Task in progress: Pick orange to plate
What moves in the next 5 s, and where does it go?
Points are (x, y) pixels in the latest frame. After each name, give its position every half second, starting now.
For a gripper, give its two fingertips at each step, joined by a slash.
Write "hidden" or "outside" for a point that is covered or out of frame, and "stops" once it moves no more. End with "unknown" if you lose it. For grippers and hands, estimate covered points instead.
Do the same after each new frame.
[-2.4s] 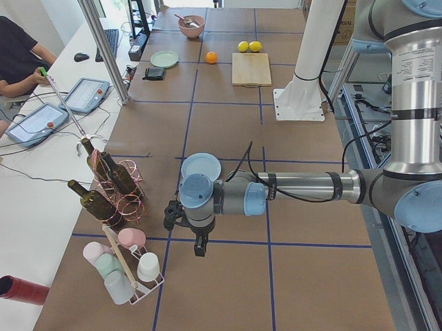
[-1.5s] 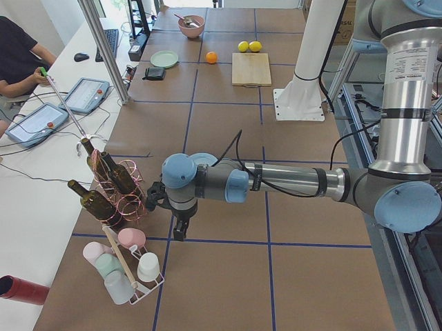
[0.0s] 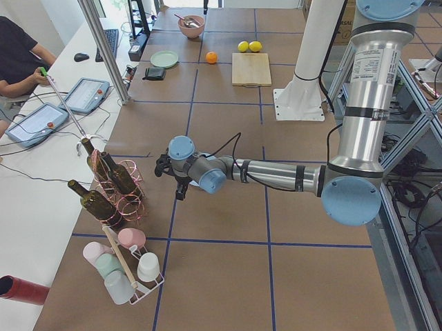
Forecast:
light blue plate: (201, 168) (201, 168) (201, 168) (201, 168) (201, 168) (201, 162) (201, 154) (201, 142) (203, 119) (205, 101) (205, 101)
robot's left gripper: (186, 195)/(191, 177) (192, 193)/(196, 177) (195, 191)/(197, 178) (197, 191)/(198, 181) (198, 190)/(199, 182) (199, 186)/(199, 186) (201, 177)/(201, 176) (192, 152)/(192, 151) (199, 122)/(199, 121) (207, 110)/(207, 110) (209, 109)/(208, 106)
robot's right gripper: (204, 19)/(205, 15) (203, 24)/(204, 21) (202, 26)/(204, 23) (202, 28)/(204, 24) (202, 29)/(205, 25) (202, 29)/(205, 26) (202, 30)/(205, 27) (203, 34)/(205, 30) (204, 47)/(206, 42) (207, 52)/(208, 47) (207, 53)/(209, 48)

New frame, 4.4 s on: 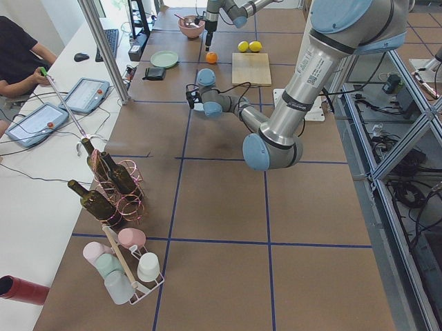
robot's left gripper: (207, 111)/(207, 111) (208, 109)/(208, 107) (209, 109)/(206, 97) stops
robot's right gripper: (206, 52)/(208, 46) (207, 53)/(209, 48) (209, 55)/(210, 50) (211, 58)/(212, 52) (210, 60)/(211, 52) (207, 61)/(207, 54) (207, 61)/(207, 53) (207, 59)/(207, 52) (207, 60)/(207, 53) (209, 62)/(209, 54) (210, 63)/(210, 55)

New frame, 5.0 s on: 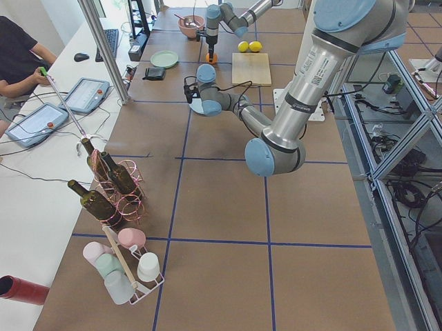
orange fruit: (211, 57) (210, 56) (209, 55) (209, 68) (208, 82) (208, 97) (207, 98) stops
robot's left gripper: (207, 110)/(203, 95) (207, 110)/(203, 95) (202, 112)/(199, 97) (186, 128)/(186, 111) (165, 163)/(173, 145) (155, 183)/(165, 164) (153, 194)/(163, 174) (154, 202)/(163, 181) (158, 226)/(172, 206) (174, 245)/(186, 222) (190, 246)/(197, 221)
robot's right gripper: (210, 63)/(210, 55) (211, 62)/(211, 56) (209, 59)/(209, 53) (207, 67)/(207, 62) (203, 85)/(205, 80) (206, 100)/(207, 93) (206, 104)/(207, 96) (204, 99)/(205, 90) (207, 64)/(207, 54) (207, 35)/(204, 26) (209, 18)/(206, 11)

